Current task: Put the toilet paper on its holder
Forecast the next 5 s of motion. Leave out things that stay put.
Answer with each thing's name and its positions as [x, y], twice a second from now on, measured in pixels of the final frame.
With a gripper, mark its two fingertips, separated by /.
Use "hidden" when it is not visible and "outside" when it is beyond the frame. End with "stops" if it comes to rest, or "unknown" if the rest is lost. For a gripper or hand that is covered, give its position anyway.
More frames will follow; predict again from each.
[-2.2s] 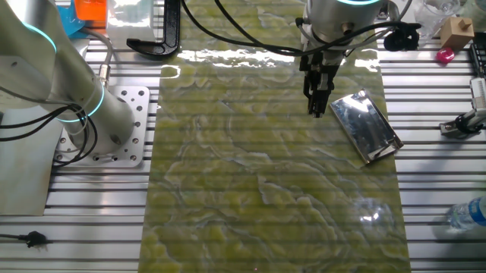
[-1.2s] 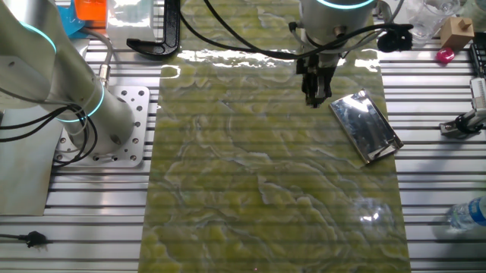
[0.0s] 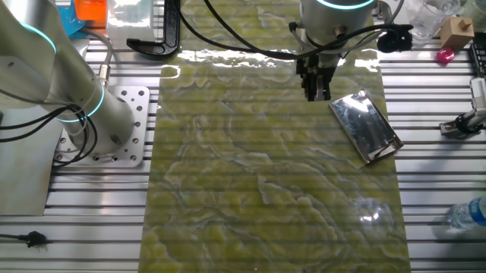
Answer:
gripper: [309, 96]/[309, 96] [309, 96]/[309, 96] [309, 96]/[309, 96] [309, 96]/[309, 96] [309, 96]/[309, 96] [309, 96]/[309, 96] [309, 96]/[309, 96] [310, 95]/[310, 95] [311, 93]/[311, 93] [317, 87]/[317, 87] [321, 80]/[321, 80]

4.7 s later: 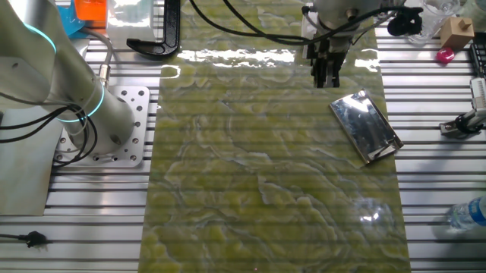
gripper: [319, 84]/[319, 84] [320, 80]/[320, 80] [319, 76]/[319, 76] [318, 74]/[318, 74] [317, 75]/[317, 75] [320, 74]/[320, 74] [317, 74]/[317, 74] [327, 74]/[327, 74] [345, 66]/[345, 66] [359, 47]/[359, 47] [360, 44]/[360, 44]

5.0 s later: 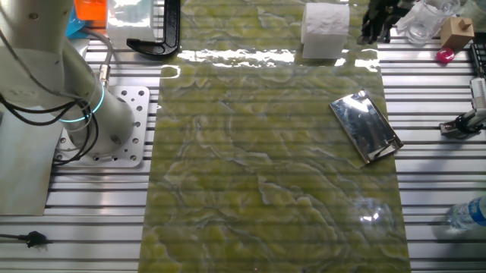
gripper: [360, 44]/[360, 44] [363, 44]/[363, 44] [354, 44]/[354, 44] [364, 44]/[364, 44] [360, 44]/[360, 44] [359, 45]/[359, 45] [366, 45]/[366, 45] [350, 38]/[350, 38] [366, 24]/[366, 24] [379, 18]/[379, 18] [352, 14]/[352, 14]

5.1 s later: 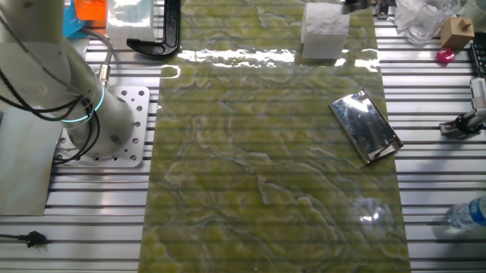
gripper: [343, 14]/[343, 14] [332, 12]/[332, 12] [365, 15]/[365, 15] [364, 14]/[364, 14] [339, 12]/[339, 12] [358, 13]/[358, 13] [358, 13]/[358, 13] [346, 13]/[346, 13] [357, 13]/[357, 13] [350, 13]/[350, 13] [351, 12]/[351, 13]

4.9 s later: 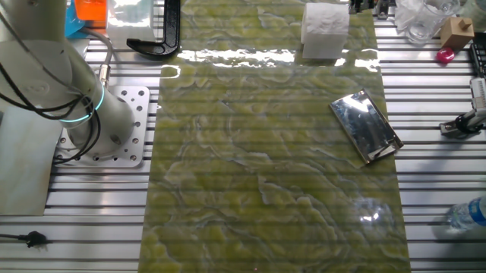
gripper: [351, 13]/[351, 13] [350, 3]/[350, 12] outside/[343, 12] outside/[338, 16] outside/[331, 18] outside/[328, 21] outside/[325, 25] outside/[325, 28] [328, 2]/[324, 31] [326, 6]/[323, 34] [325, 12]/[323, 39]

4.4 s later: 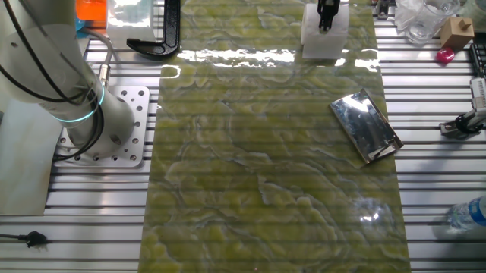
white toilet paper roll: [325, 29] [325, 31] [325, 32] [325, 34] [325, 32] [324, 30] [323, 31] [323, 33] [323, 32] [330, 29] [338, 27]
gripper: [327, 5]/[323, 33] [325, 10]/[323, 38] [324, 17]/[322, 44] [323, 19]/[323, 44] [323, 19]/[322, 38] [322, 17]/[322, 36] [320, 19]/[319, 39] [317, 20]/[324, 40] [313, 22]/[331, 37] [323, 16]/[346, 27] [328, 15]/[354, 22]

